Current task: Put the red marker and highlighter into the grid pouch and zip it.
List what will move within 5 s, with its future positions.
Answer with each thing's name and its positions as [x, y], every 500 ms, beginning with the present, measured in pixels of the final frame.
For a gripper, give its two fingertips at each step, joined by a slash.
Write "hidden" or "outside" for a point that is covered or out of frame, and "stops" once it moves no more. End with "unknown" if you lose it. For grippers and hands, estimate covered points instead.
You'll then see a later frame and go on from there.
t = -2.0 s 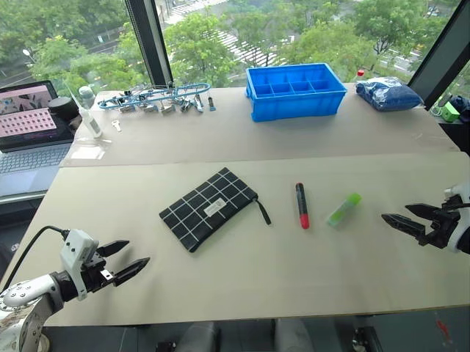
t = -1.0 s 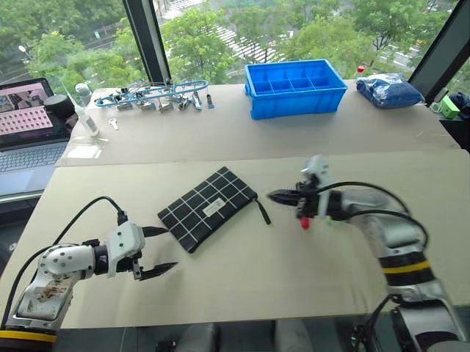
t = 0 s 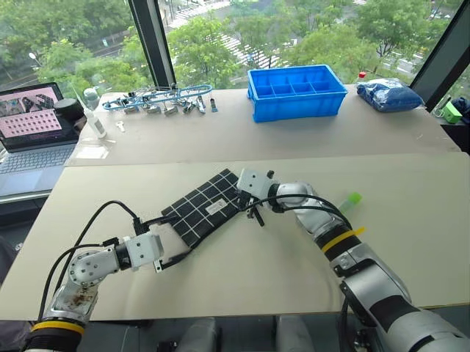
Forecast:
black grid pouch: [209, 209] [209, 207] [211, 198] [209, 193] [214, 184] [219, 173] [224, 172] [222, 171] [217, 158] [219, 162] [229, 172]
left gripper: [181, 217]/[193, 249] [191, 202]/[203, 232] [198, 213]/[201, 216] [199, 209]/[201, 211] [203, 199]/[205, 202] [208, 185]/[209, 188] [211, 183]/[212, 187] [209, 180]/[211, 183] [212, 178]/[214, 182] [212, 183]/[214, 186] [215, 178]/[217, 182]
right gripper: [232, 203]/[235, 199] [236, 202]/[239, 197] [236, 202]/[239, 197] [250, 161]/[263, 151] [261, 150]/[276, 141] [256, 172]/[270, 162] [258, 175]/[272, 168] [243, 177]/[248, 175] [220, 169]/[222, 166] [220, 191]/[222, 187] [218, 196]/[227, 177]

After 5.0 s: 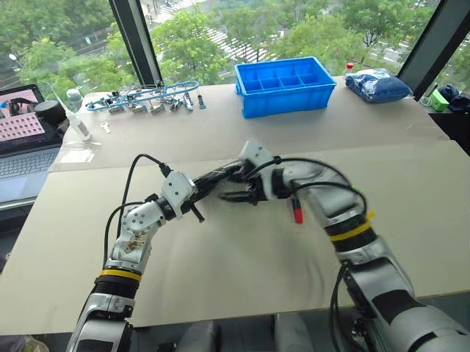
black grid pouch: [229, 172] [233, 171] [237, 169] [240, 167] [237, 167] [235, 166] [233, 166] [234, 169] [235, 170] [235, 168] [235, 164]
green highlighter: [344, 210] [344, 210] [344, 210] [344, 210] [342, 208] [338, 203] [328, 174] [311, 142] [295, 159] [297, 153] [299, 140]
left gripper: [215, 178]/[217, 182] [218, 178]/[220, 181] [222, 176]/[224, 180] [224, 175]/[226, 179] [221, 176]/[223, 179] [219, 175]/[221, 178] [218, 175]/[220, 179] [218, 177]/[221, 181] [219, 178]/[222, 182] [221, 176]/[223, 180] [217, 175]/[219, 179]
right gripper: [218, 196]/[227, 177] [314, 176]/[332, 167] [335, 186]/[352, 182] [323, 202]/[345, 196] [322, 206]/[345, 199] [321, 209]/[340, 202] [323, 184]/[336, 178] [315, 155]/[323, 143] [302, 165]/[304, 152] [304, 158]/[305, 145] [308, 147]/[310, 132]

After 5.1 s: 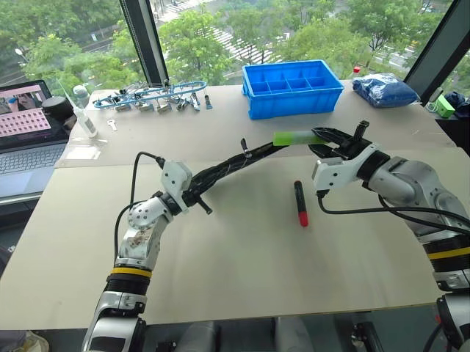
black grid pouch: [235, 164] [234, 161] [235, 161] [235, 162] [236, 163] [237, 165] [240, 167] [242, 170] [242, 169] [242, 168] [243, 173]
green highlighter: [299, 138] [297, 139] [293, 145] [290, 148] [294, 146] [301, 141] [302, 140] [303, 140] [286, 151] [265, 162] [255, 173]
left gripper: [216, 175]/[218, 179] [214, 174]/[217, 177] [218, 173]/[220, 177] [222, 173]/[224, 176] [225, 174]/[227, 177] [224, 176]/[227, 179] [223, 179]/[226, 182] [222, 182]/[225, 186] [224, 179]/[227, 183] [227, 176]/[229, 180] [227, 177]/[229, 180]
right gripper: [308, 145]/[311, 130] [306, 146]/[309, 131] [303, 151]/[305, 136] [300, 153]/[301, 138] [303, 151]/[305, 137] [311, 147]/[314, 133] [311, 148]/[315, 133] [311, 148]/[316, 133] [294, 158]/[298, 143] [273, 167]/[276, 154] [259, 177]/[262, 163]

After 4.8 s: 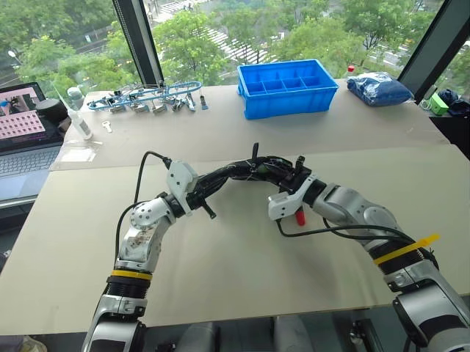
black grid pouch: [242, 171] [244, 175] [245, 173] [246, 171] [248, 173] [248, 174] [252, 177] [251, 176] [248, 175] [254, 180] [259, 184]
red and black marker: [302, 205] [302, 205] [302, 205] [302, 205] [304, 204] [310, 190] [299, 155] [277, 163] [256, 170] hidden hidden
green highlighter: [253, 169] [257, 177] [261, 172] [264, 167] [265, 169] [267, 171] [269, 172] hidden hidden hidden hidden
left gripper: [226, 175]/[228, 179] [229, 178]/[231, 182] [226, 177]/[228, 181] [224, 177]/[227, 181] [226, 179]/[228, 183] [227, 181]/[229, 185] [230, 183]/[232, 186] [231, 182]/[233, 186] [228, 182]/[231, 186] [230, 183]/[233, 187] [232, 185]/[235, 188]
right gripper: [261, 173]/[264, 161] [257, 184]/[260, 166] [286, 192]/[294, 170] [299, 202]/[314, 185] [296, 208]/[310, 199] [307, 194]/[314, 187] [298, 160]/[301, 151] [276, 169]/[278, 159] [255, 176]/[256, 166] [272, 176]/[274, 161] [288, 176]/[291, 156]

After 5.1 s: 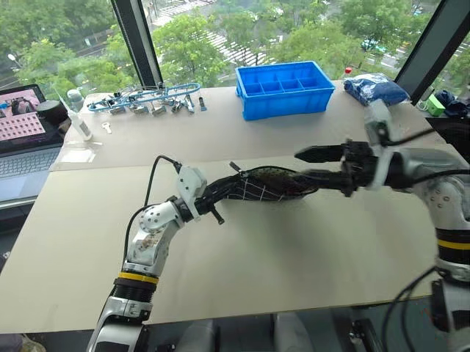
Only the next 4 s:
black grid pouch: [260, 185] [262, 186] [263, 189] [264, 186] [266, 182] [272, 186] [278, 191] [275, 201] [275, 201]
left gripper: [233, 185]/[235, 188] [236, 190]/[238, 194] [239, 196]/[242, 199] [242, 196]/[244, 200] [245, 193]/[247, 197] [249, 194]/[251, 198] [256, 197]/[256, 201] [231, 204]/[240, 232] [184, 202]/[199, 210]
right gripper: [292, 176]/[295, 155] [256, 179]/[267, 165] [231, 190]/[245, 180] [243, 179]/[247, 176] [288, 161]/[292, 158] [339, 177]/[345, 172] [358, 219]/[372, 210] [354, 216]/[370, 208] [350, 208]/[365, 202]

